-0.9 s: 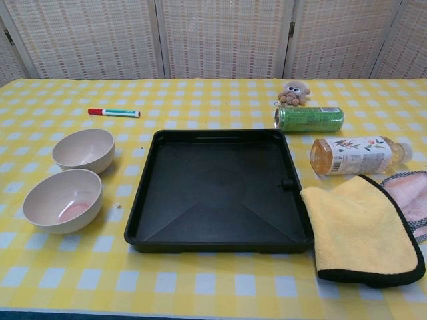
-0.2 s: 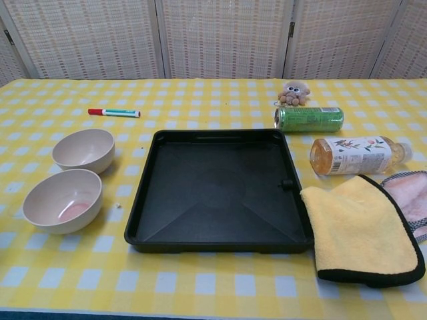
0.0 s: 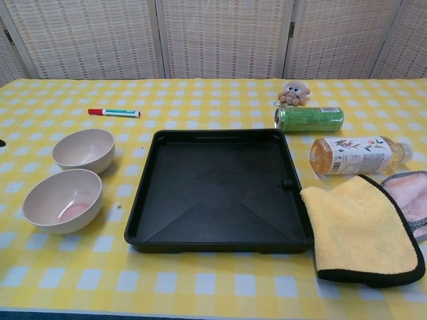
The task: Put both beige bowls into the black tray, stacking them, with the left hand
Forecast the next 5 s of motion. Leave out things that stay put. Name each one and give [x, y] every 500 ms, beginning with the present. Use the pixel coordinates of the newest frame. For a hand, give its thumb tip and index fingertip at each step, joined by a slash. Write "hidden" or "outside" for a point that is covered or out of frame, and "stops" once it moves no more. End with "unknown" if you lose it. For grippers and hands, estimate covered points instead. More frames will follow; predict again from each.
beige bowl with pink-stained bottom: [63, 201] [63, 201] [63, 201] [65, 200] [76, 197] [98, 185] [153, 177] [188, 169] [201, 168] stops
left robot hand: [0, 190]/[5, 145] [1, 223]/[7, 197] [34, 230]/[41, 205] [46, 234]/[53, 219] [54, 228]/[55, 218] [75, 216]/[73, 208] [129, 203]/[129, 196] [169, 192]/[168, 184] [184, 186]/[197, 156] [148, 170]/[160, 142] [111, 163]/[116, 145]

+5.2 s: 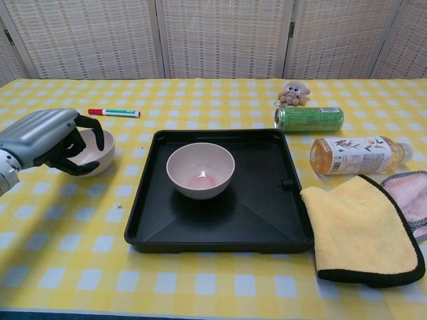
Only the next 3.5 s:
plain beige bowl: [84, 153] [88, 150] [104, 137] [120, 129] [164, 134] [192, 152] [198, 157] [200, 162]
left robot hand: [99, 163]/[101, 150] [90, 168]/[91, 157] [91, 165]/[89, 160] [108, 159]/[106, 153] [145, 165]/[144, 158] [170, 179]/[170, 173] [176, 182]/[176, 177] [177, 184]/[184, 174]

